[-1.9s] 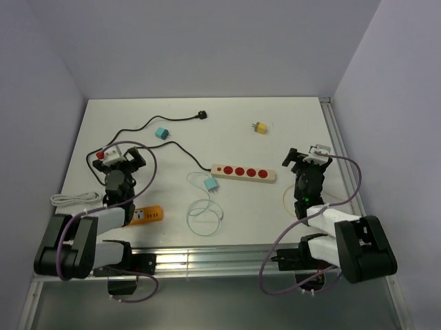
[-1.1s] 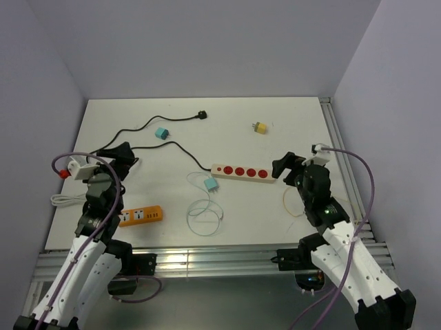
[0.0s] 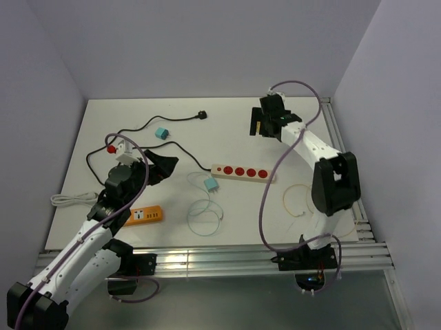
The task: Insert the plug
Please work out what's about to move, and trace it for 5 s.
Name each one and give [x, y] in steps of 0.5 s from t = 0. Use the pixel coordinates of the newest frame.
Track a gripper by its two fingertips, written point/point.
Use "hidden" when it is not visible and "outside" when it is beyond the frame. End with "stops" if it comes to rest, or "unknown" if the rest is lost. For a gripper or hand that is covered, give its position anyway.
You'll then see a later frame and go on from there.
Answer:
yellow cube plug adapter: [260, 128] [260, 128] [260, 128] [260, 128] [252, 137] [230, 161] [221, 179] [221, 187] [221, 191] [221, 190] [220, 181]
robot's left gripper: [162, 164]/[176, 158] [171, 166]/[185, 161] [177, 165]/[190, 161] [178, 166]/[191, 161] [182, 165]/[194, 161] [187, 166]/[198, 165] [200, 175]/[205, 176] [209, 185]/[212, 186] [216, 190]/[217, 190] [217, 190]/[218, 189] [215, 179]/[216, 176]
robot's right gripper: [257, 132]/[278, 134] [260, 127]/[278, 124] [254, 126]/[268, 122] [258, 128]/[265, 125] [253, 128]/[259, 127] [234, 140]/[238, 141] [223, 174]/[225, 173] [222, 188]/[223, 185] [220, 187]/[221, 185] [220, 190]/[225, 184] [231, 179]/[245, 170]

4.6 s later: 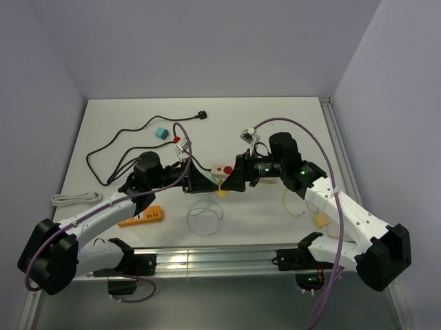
yellow cube plug adapter: [221, 190] [220, 178] [217, 176] [215, 176] [214, 175] [216, 173] [220, 172] hidden [264, 167] stops
robot's left gripper: [217, 188]/[218, 188] [216, 180]/[216, 176] [214, 180]/[214, 174] [212, 181]/[211, 176] [211, 180]/[210, 175] [212, 180]/[210, 173] [204, 186]/[208, 169] [180, 170]/[189, 161] [180, 173]/[191, 167] [187, 178]/[197, 172] [187, 178]/[197, 173]
robot's right gripper: [221, 186]/[230, 179] [229, 180]/[241, 170] [216, 179]/[225, 167] [212, 179]/[219, 169] [208, 183]/[217, 171] [209, 180]/[216, 171] [223, 168]/[233, 165] [250, 160]/[262, 162] [257, 171]/[268, 173] [262, 170]/[273, 172] [260, 170]/[271, 172]

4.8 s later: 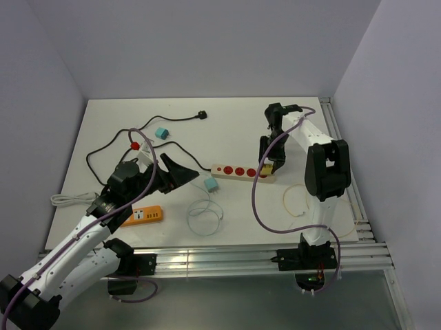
yellow cube plug adapter: [267, 168] [266, 168] [265, 171] [258, 173] [223, 188] [213, 194] [209, 191] [207, 186] [206, 180] stops
robot's left gripper: [187, 178]/[197, 173] [187, 178]/[197, 173] [187, 178]/[197, 173] [187, 178]/[197, 173] [184, 171]/[190, 180] [205, 178]/[208, 195] [208, 179]/[213, 199] [212, 182]/[216, 192] [210, 177]/[214, 184] stops
robot's right gripper: [261, 170]/[272, 173] [260, 170]/[271, 172] [260, 174]/[270, 176] [254, 172]/[265, 174] [218, 191]/[226, 194] [208, 197]/[215, 199] [208, 194]/[213, 197] [206, 190]/[211, 193] [204, 181]/[210, 184] stops

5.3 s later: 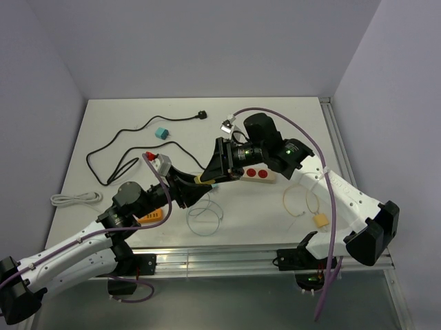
yellow cube plug adapter: [204, 179] [202, 178] [199, 173] [201, 174] [202, 175] [203, 175] [204, 175] [218, 166] [247, 163] [265, 166] [265, 168]
robot's left gripper: [206, 179]/[211, 185] [206, 180]/[209, 185] [203, 173]/[207, 179] [204, 172]/[208, 178] [205, 172]/[209, 178] [206, 172]/[210, 178] [206, 173]/[210, 180] [203, 168]/[213, 180] [166, 161]/[187, 160] [175, 164]/[194, 164] [177, 164]/[195, 164]
robot's right gripper: [202, 178]/[210, 181] [201, 178]/[209, 181] [200, 177]/[209, 183] [199, 171]/[207, 177] [199, 171]/[207, 177] [199, 172]/[206, 178] [199, 174]/[206, 180] [200, 176]/[207, 180] [251, 157]/[262, 160] [262, 164]/[273, 165] [260, 168]/[270, 169]

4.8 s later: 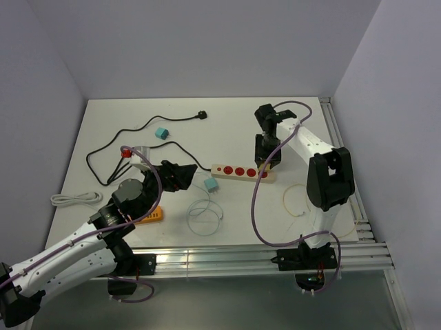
robot's left gripper: [177, 164]/[195, 164] [178, 164]/[196, 164] [178, 164]/[197, 164] [178, 165]/[196, 165] [179, 166]/[197, 166] [181, 169]/[198, 168] [177, 166]/[197, 161] [185, 166]/[205, 162] [199, 175]/[216, 170] [198, 184]/[216, 178] [200, 185]/[209, 182]
robot's right gripper: [260, 167]/[270, 168] [260, 172]/[271, 172] [259, 171]/[270, 172] [259, 174]/[269, 175] [259, 175]/[269, 176] [259, 174]/[270, 175] [254, 164]/[274, 166] [253, 173]/[274, 175] [255, 182]/[276, 183] stops

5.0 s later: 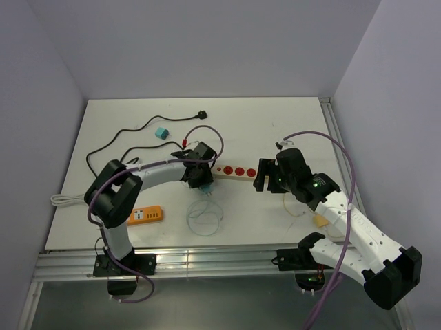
teal charger with cable: [206, 188] [214, 179] [204, 188] [196, 192] [200, 193] [201, 193] [205, 193] [209, 193] stops
yellow charger with cable: [320, 221] [320, 221] [320, 221] [320, 221] [322, 225] [323, 225] [322, 225] [322, 224] [322, 223] [313, 211] [302, 197]
robot's left gripper: [200, 185]/[209, 182] [208, 175]/[218, 172] [196, 189]/[206, 187] [190, 189]/[200, 186] [192, 192]/[205, 187] [192, 190]/[211, 184] [196, 191]/[215, 185] [200, 188]/[220, 182] [201, 186]/[220, 180] [197, 185]/[216, 180] [201, 182]/[219, 180]
robot's right gripper: [255, 183]/[275, 184] [231, 186]/[246, 182] [284, 161]/[301, 174] [313, 189]/[321, 210] [318, 194]/[326, 216] [325, 196]/[332, 220] [322, 205]/[331, 227] [320, 208]/[328, 229] [317, 212]/[325, 229] [307, 207]/[317, 217] [292, 183]/[303, 192]

